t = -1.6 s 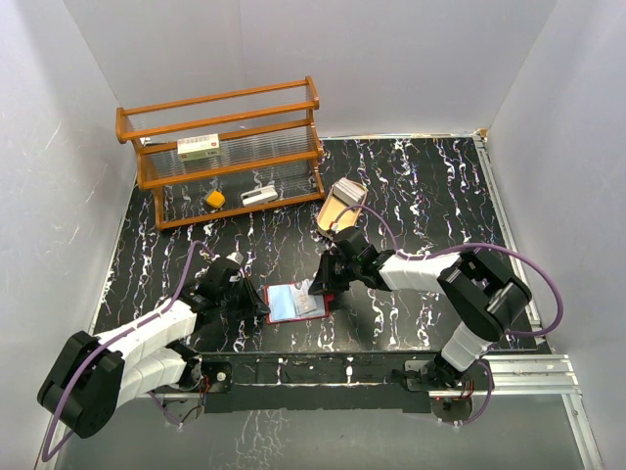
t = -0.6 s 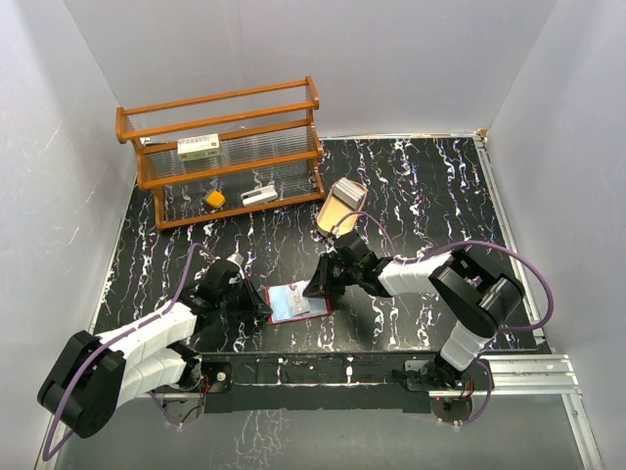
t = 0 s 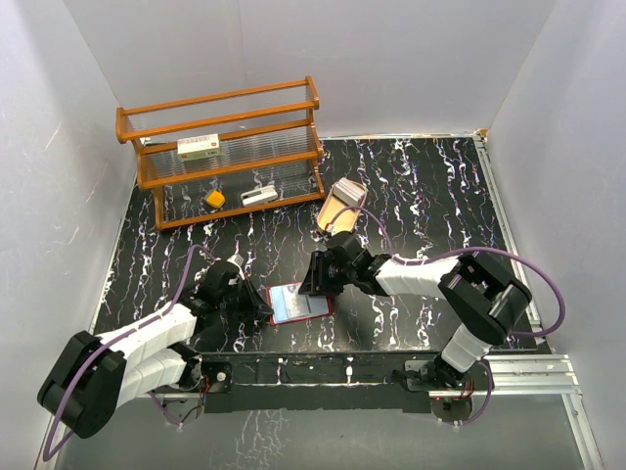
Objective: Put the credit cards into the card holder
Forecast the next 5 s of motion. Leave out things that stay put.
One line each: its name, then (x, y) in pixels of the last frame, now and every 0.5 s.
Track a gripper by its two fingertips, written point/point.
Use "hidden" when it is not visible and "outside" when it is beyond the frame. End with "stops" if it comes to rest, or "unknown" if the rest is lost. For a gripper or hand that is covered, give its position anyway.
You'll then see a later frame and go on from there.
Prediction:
robot's left gripper: (271, 311)/(272, 311) (271, 311)/(272, 311) (268, 311)/(270, 311) (261, 297)/(273, 292) (249, 279)/(278, 274) (246, 279)/(276, 276) stops
robot's right gripper: (300, 291)/(309, 292) (290, 296)/(299, 297) (287, 297)/(296, 297) (298, 256)/(314, 249) (328, 211)/(346, 200) (342, 204)/(358, 191) (345, 196)/(357, 186) (348, 194)/(356, 187) (350, 192)/(354, 188) (349, 188)/(351, 186) (343, 189)/(345, 188)

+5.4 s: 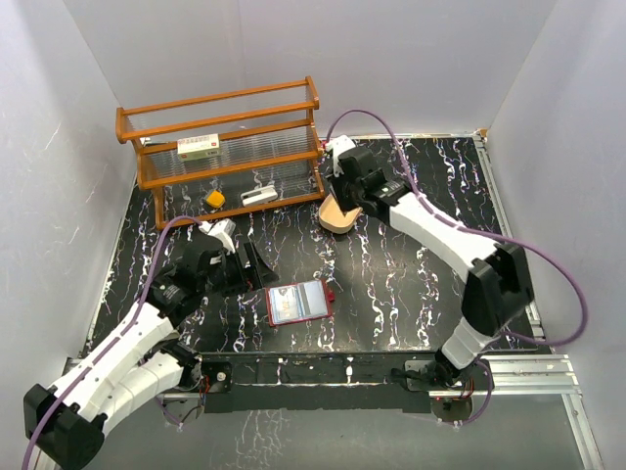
white credit card with black stripe: hidden (321, 240) (310, 259) (308, 260) (308, 262) (305, 274) (301, 287) (296, 294) (294, 297) stops
robot's left gripper: (252, 282)/(276, 276) (274, 268)/(286, 261) (289, 260)/(294, 254) (296, 256)/(296, 256) (297, 256)/(297, 255) (296, 260)/(297, 260) (293, 277)/(294, 276) (287, 285)/(288, 285) (284, 287)/(285, 286) (284, 291)/(285, 291) (282, 294)/(283, 294)
robot's right gripper: (340, 198)/(342, 197) (326, 238)/(328, 238) (320, 256)/(321, 256) (319, 259)/(319, 259) (318, 263)/(318, 263) (317, 266)/(318, 267) (324, 271)/(332, 273) (325, 286)/(338, 285) (329, 291)/(338, 289) stops

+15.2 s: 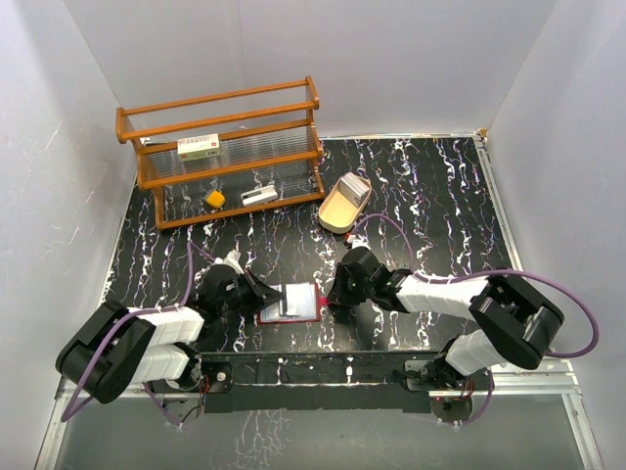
red card holder: (289, 304) (288, 304) (288, 304) (288, 304) (289, 306) (292, 306) (297, 306) (302, 305) stops
white credit card with black stripe: (293, 300) (294, 300) (295, 301) (299, 302) (304, 303) (308, 304) stops
robot's left gripper: (281, 294)/(282, 294) (279, 293)/(287, 287) (273, 295)/(284, 289) (282, 295)/(291, 289) (291, 299)/(299, 291) (287, 299)/(300, 291) (258, 303)/(283, 293) (266, 306)/(289, 294) (294, 287)/(303, 280) (300, 294)/(301, 293) (297, 296)/(301, 294)

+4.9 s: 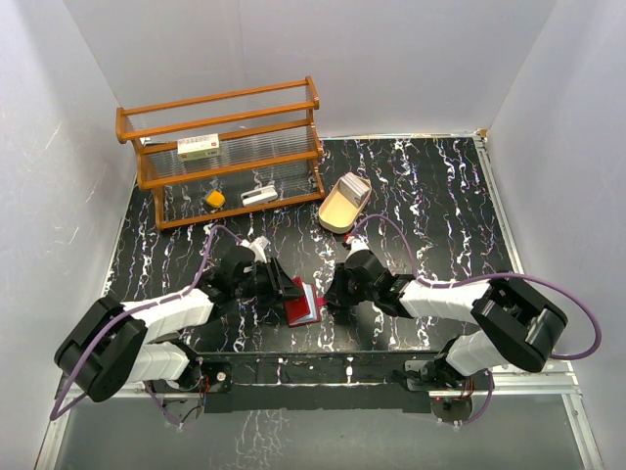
robot's right gripper: (325, 296)/(327, 296) (326, 298)/(328, 297) (325, 297)/(328, 297) (316, 297)/(321, 297) (309, 298)/(316, 298) (305, 297)/(313, 298) (308, 298)/(313, 298) (308, 298)/(312, 298) (308, 298)/(311, 297) (310, 297)/(313, 296) (313, 296)/(317, 295)

